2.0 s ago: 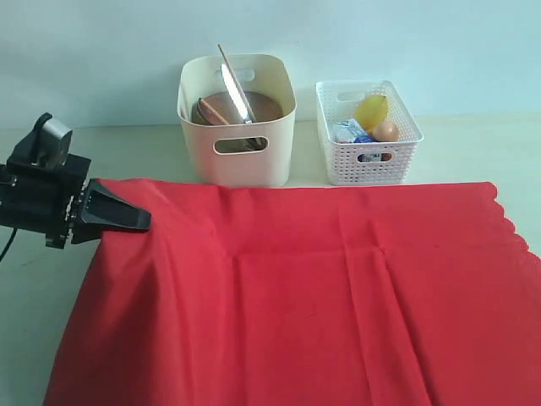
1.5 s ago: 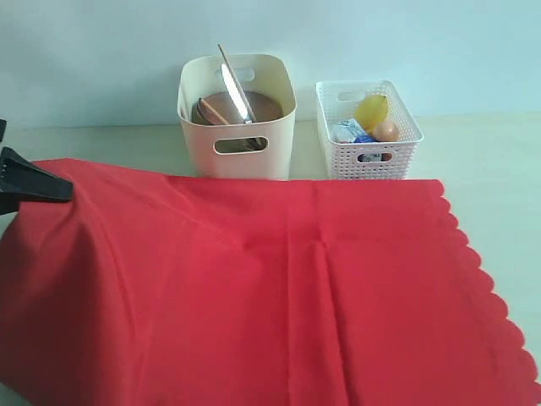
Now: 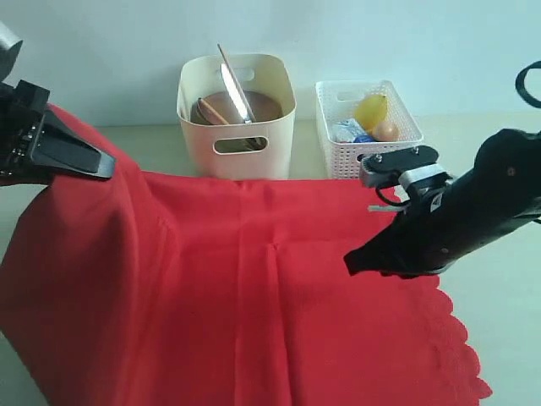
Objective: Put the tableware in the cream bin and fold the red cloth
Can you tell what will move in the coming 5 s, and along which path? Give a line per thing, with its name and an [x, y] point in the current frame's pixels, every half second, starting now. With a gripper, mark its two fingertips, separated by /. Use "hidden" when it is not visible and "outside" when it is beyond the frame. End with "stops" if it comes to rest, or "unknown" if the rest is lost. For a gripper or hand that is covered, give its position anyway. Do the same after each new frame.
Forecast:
red cloth: [223, 289] [255, 289] [304, 296] [336, 303] [343, 306] [349, 309] [353, 311] [353, 311] [353, 311] [361, 310] [369, 308]
robot's left gripper: [141, 175]/[143, 173] [213, 156]/[216, 154] [307, 186]/[310, 185] [391, 221]/[396, 220] [393, 217]/[427, 214] [365, 249]/[407, 289] [271, 290]/[305, 338] [215, 243]/[256, 279] [128, 183]/[178, 206] [133, 186]/[184, 206] [166, 183]/[216, 203]
robot's right gripper: [381, 267]/[381, 267] [382, 299]/[382, 299] [383, 303]/[383, 303] [398, 317]/[398, 316] [489, 214]/[490, 214] [484, 190]/[485, 190] [419, 213]/[426, 210] [314, 266]/[369, 227] [300, 284]/[352, 242] [380, 234]/[417, 203] [413, 174]/[456, 159]

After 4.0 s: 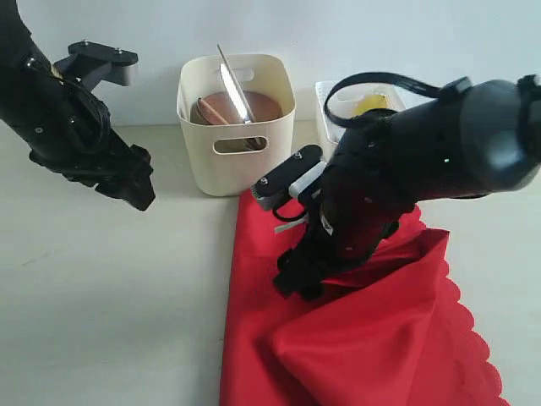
red cloth: [353, 311] [361, 310] [369, 308] stops
robot's left gripper: [128, 183]/[178, 206] [133, 186]/[184, 206] [166, 183]/[216, 203] [184, 194]/[231, 217] [239, 249]/[240, 250] [264, 292]/[265, 293] [233, 300]/[234, 301] [214, 286]/[215, 287] [170, 259]/[201, 262] [211, 270]/[250, 265] [226, 279]/[263, 272]
robot's right gripper: [300, 284]/[352, 242] [380, 234]/[417, 203] [413, 174]/[456, 159] [386, 222]/[422, 207] [368, 254]/[369, 254] [393, 299]/[394, 299] [460, 325]/[460, 324] [529, 323]/[529, 323] [496, 244]/[497, 244] [487, 188]/[487, 188] [507, 229]/[539, 222]

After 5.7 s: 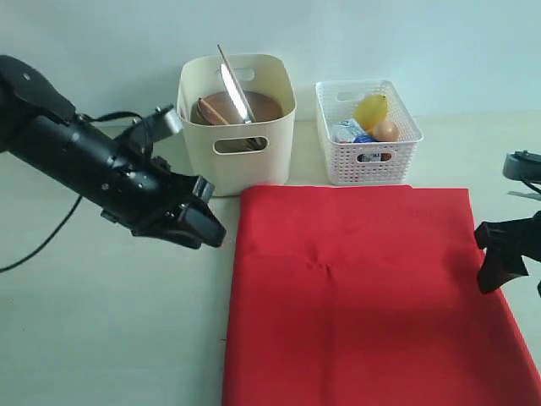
red cloth: [370, 308] [370, 308] [376, 309] [382, 309] [412, 305] [459, 297] [506, 289] [533, 279] [538, 270] [535, 261] [534, 258]
robot's left gripper: [229, 245]/[254, 243] [151, 100]/[151, 100] outside outside outside outside outside outside outside outside outside
robot's right gripper: [482, 285]/[539, 294] [469, 308]/[524, 317] [466, 318]/[514, 326] [486, 327]/[488, 328] outside outside outside outside outside outside outside

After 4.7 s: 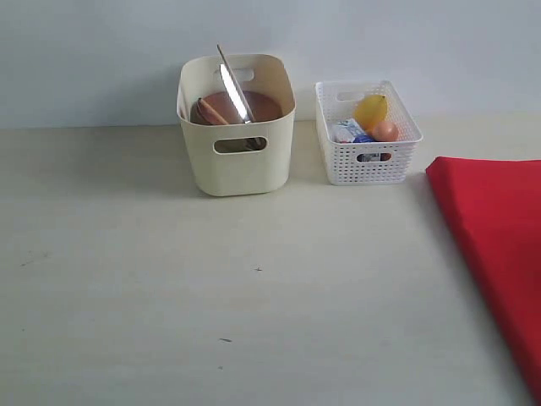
red cloth: [534, 258] [534, 258] [534, 258] [532, 250] [526, 228] [515, 193] [506, 178] stops
robot's right gripper: outside outside outside outside [539, 207]/[539, 207] [519, 177]/[519, 177] [503, 157]/[503, 157] [505, 138]/[523, 140] outside outside outside

